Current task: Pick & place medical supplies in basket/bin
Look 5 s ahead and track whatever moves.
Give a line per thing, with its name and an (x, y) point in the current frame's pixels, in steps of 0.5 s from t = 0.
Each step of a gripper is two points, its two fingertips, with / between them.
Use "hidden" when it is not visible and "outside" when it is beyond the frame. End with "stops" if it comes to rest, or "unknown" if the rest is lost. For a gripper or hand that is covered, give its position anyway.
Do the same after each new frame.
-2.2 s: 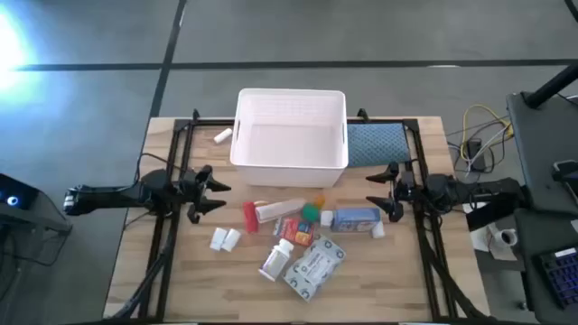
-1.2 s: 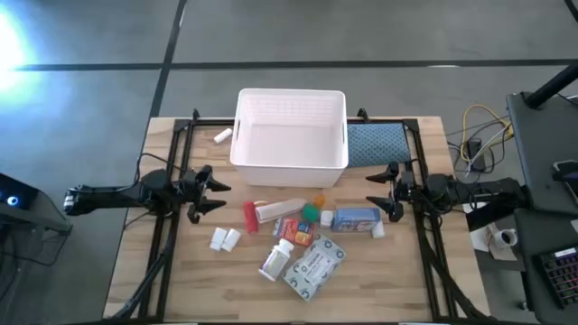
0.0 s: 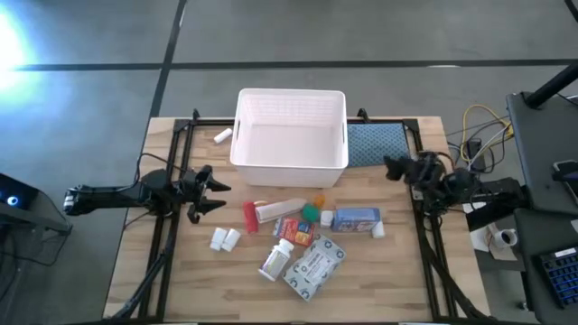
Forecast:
robot's right gripper: (400, 157)/(384, 156) (405, 146)/(392, 145) (371, 190)/(377, 188) (384, 239)/(396, 232) (405, 263)/(423, 257) (384, 240)/(404, 239) (371, 224)/(390, 224) (376, 230)/(395, 227) (378, 228)/(394, 226) (381, 228)/(389, 226) (365, 235)/(372, 231)

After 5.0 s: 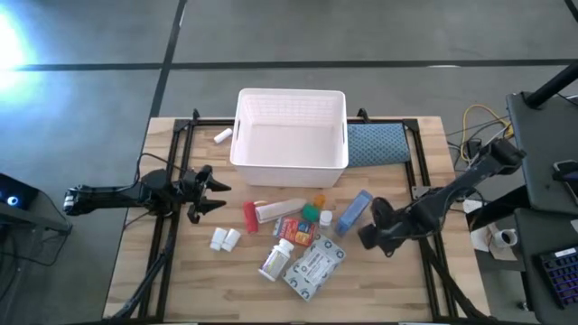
small white bottle: hidden hidden (325, 156) (319, 148) hidden (274, 144) stops
robot's left gripper: (232, 191)/(229, 203) (232, 191)/(229, 203) (232, 191)/(229, 203) (232, 191)/(229, 203) (232, 191)/(229, 203) (232, 191)/(229, 203) (230, 185)/(226, 191) (227, 170)/(223, 172) (228, 173)/(232, 175) (219, 198)/(228, 203) (210, 228)/(221, 231)
robot's right gripper: (365, 235)/(372, 231) (342, 207)/(347, 201) (318, 164)/(324, 157) (309, 154)/(316, 148) (302, 147)/(315, 138) (307, 148)/(321, 130) (309, 156)/(323, 141) (306, 163)/(319, 148) (313, 168)/(326, 153) (320, 170)/(333, 155) (321, 169)/(334, 153)

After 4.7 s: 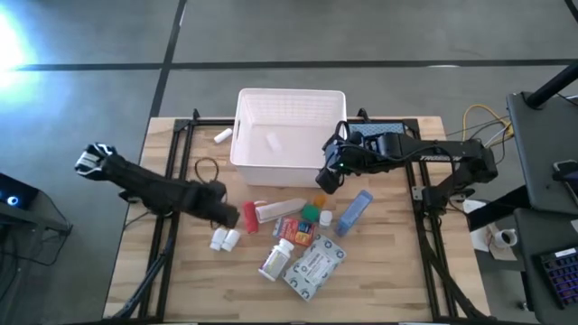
small white bottle: (274, 143) (275, 142) (273, 142) (273, 142) (273, 142) (275, 142) (287, 141) (296, 141) (301, 139) (305, 138) (309, 138)
small white bottle: (218, 239) hidden hidden hidden (249, 138) (257, 126) (255, 133) stops
small white bottle: (231, 240) (232, 240) hidden (249, 245) (265, 248) (262, 244) stops
slim white bottle: (223, 135) (223, 135) (223, 135) (223, 135) hidden hidden hidden (223, 135) (223, 135) (222, 135) (220, 121)
robot's left gripper: (215, 211)/(226, 216) (214, 233)/(225, 236) (214, 236)/(224, 238) (229, 206)/(237, 209) (248, 119)/(259, 125) (227, 117)/(242, 129) (200, 125)/(215, 128) (201, 125)/(213, 124) (211, 131)/(221, 135) (218, 134)/(228, 139) (221, 135)/(222, 135)
robot's right gripper: (320, 171)/(333, 155) (321, 167)/(334, 151) (321, 167)/(334, 151) (322, 156)/(336, 140) (328, 149)/(343, 133) (339, 152)/(354, 136) (339, 142)/(355, 127) (339, 145)/(354, 131) stops

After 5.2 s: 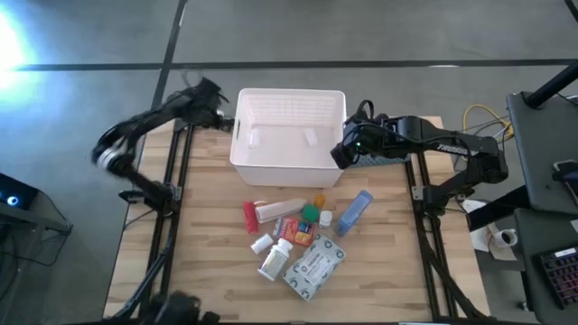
small white bottle: (311, 137) (316, 135) (322, 134) stops
slim white bottle: (219, 115) (216, 104) (290, 145) (294, 156) (294, 156) (294, 156) (294, 156) (294, 156) (294, 156) (294, 156) (297, 143)
red packet: (250, 217) (250, 217) (250, 217) (250, 217) (250, 217) (250, 216) (248, 215) (241, 200) (259, 158) (282, 151) (294, 163)
robot's left gripper: (217, 122)/(218, 123) (228, 106)/(228, 106) (268, 121)/(275, 128) (231, 164)/(241, 172) (235, 217)/(247, 219) (240, 218)/(254, 218) (241, 216)/(252, 217) (236, 214)/(239, 214) (255, 139)/(258, 141) (270, 122)/(280, 127) (272, 134)/(282, 145)
robot's right gripper: (338, 145)/(355, 133) (339, 144)/(355, 131) (334, 151)/(350, 137) (334, 153)/(349, 139) (334, 153)/(349, 138) (334, 154)/(348, 138) (335, 152)/(349, 136) (335, 152)/(349, 136) (335, 153)/(349, 137) (339, 167)/(353, 151) (366, 196)/(366, 174)

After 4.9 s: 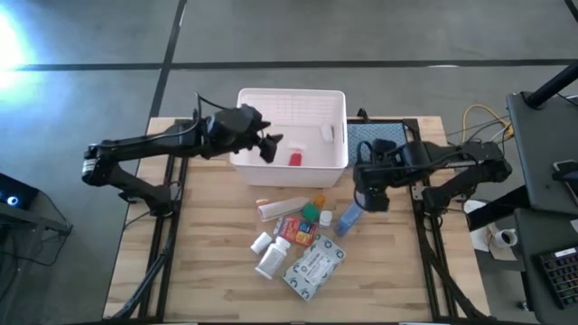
blue first aid kit: (353, 212) (353, 212) (353, 212) (352, 212) (349, 187) (306, 119) (293, 131) (284, 140) stops
slim white bottle: (296, 145) (299, 134) (301, 129) (302, 129) (302, 129) hidden hidden (307, 134) stops
long white box: (284, 209) (284, 209) (284, 209) (284, 209) (284, 209) (284, 209) (284, 209) (284, 209) (288, 206) (295, 202) (298, 200)
robot's left gripper: (271, 125)/(282, 135) (275, 162)/(284, 175) (276, 166)/(284, 179) (275, 167)/(284, 179) (275, 168)/(284, 180) (253, 171)/(263, 182) (240, 190)/(252, 199) (242, 208)/(253, 214) (241, 209)/(253, 210) (257, 204)/(269, 206) (256, 209)/(267, 212)
robot's right gripper: (365, 188)/(368, 166) (375, 215)/(361, 197) (362, 219)/(349, 202) (363, 220)/(359, 210) (361, 193)/(362, 184) (313, 124)/(317, 122) (293, 126)/(302, 126) (306, 121)/(316, 110) (344, 130)/(357, 119) (356, 124)/(371, 114) (353, 130)/(368, 120)

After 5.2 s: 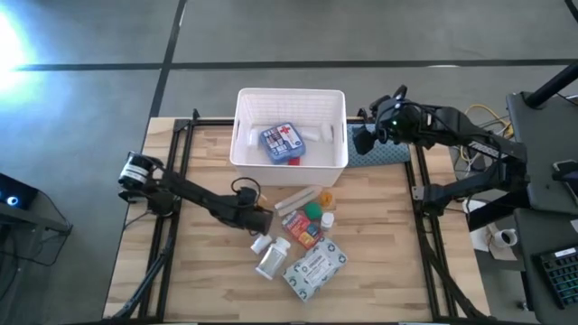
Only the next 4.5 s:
amber pill bottle with white cap: (259, 204) (246, 207) (254, 159) (287, 132) (303, 128) (308, 130) stops
robot's left gripper: (251, 208)/(258, 210) (249, 229)/(254, 234) (251, 144)/(257, 148) (273, 127)/(285, 130) (270, 139)/(282, 152) (256, 171)/(270, 183) (249, 191)/(263, 203) (246, 195)/(260, 207) stops
robot's right gripper: (353, 130)/(368, 120) (351, 133)/(366, 122) (349, 135)/(362, 124) (363, 178)/(375, 168) (345, 216)/(355, 204) (332, 214)/(346, 211) (323, 219)/(338, 213) (318, 225)/(333, 219) (340, 224)/(343, 205) (341, 227)/(338, 209)

